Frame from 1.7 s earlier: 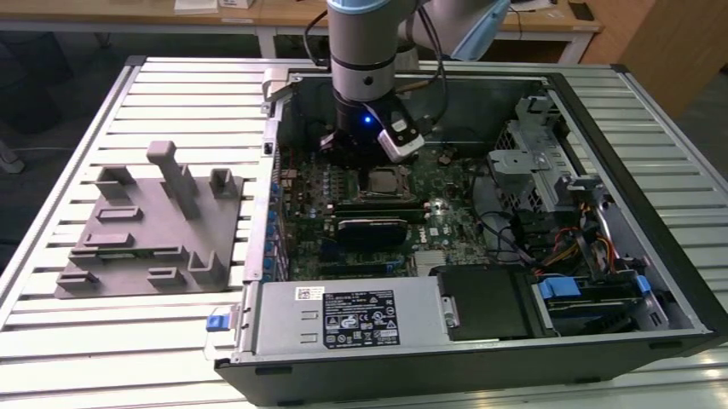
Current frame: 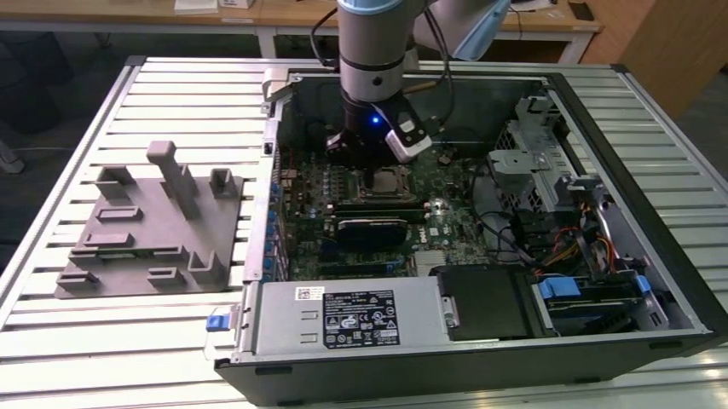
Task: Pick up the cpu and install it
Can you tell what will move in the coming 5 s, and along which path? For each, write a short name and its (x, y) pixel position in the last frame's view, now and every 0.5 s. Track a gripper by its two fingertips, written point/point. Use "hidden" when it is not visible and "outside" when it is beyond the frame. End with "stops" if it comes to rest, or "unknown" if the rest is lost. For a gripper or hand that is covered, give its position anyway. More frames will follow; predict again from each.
gripper: (368, 187)/(368, 187) (369, 187)/(368, 187) (369, 184)/(369, 184) (369, 181)/(369, 181) (370, 172)/(370, 172) (370, 172)/(370, 172) (373, 172)/(372, 172) (379, 171)/(379, 171) (385, 171)/(384, 171) stops

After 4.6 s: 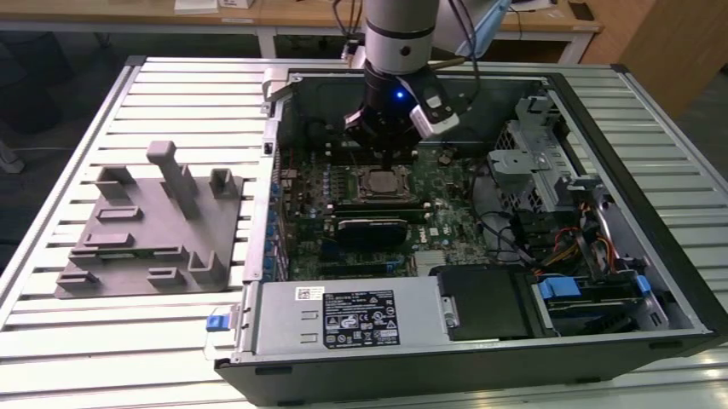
gripper: (385, 172)/(385, 172) (385, 173)/(385, 173) (385, 173)/(385, 173) (385, 173)/(385, 173) (384, 173)/(383, 173) (378, 173)/(377, 173) (369, 173)/(369, 173) (360, 173)/(360, 173) (351, 173)/(351, 173) (346, 172)/(345, 172) (344, 170)/(344, 170)

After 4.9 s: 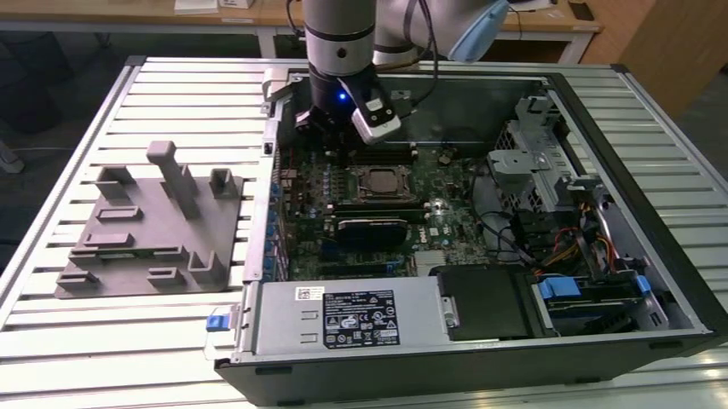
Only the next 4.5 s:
gripper: (344, 170)/(344, 170) (343, 167)/(343, 167) (343, 164)/(342, 164) (342, 162)/(342, 162) (342, 161)/(342, 161) (343, 159)/(342, 159) (341, 158)/(341, 158) (340, 155)/(340, 155) (340, 152)/(340, 152) (340, 149)/(340, 149)

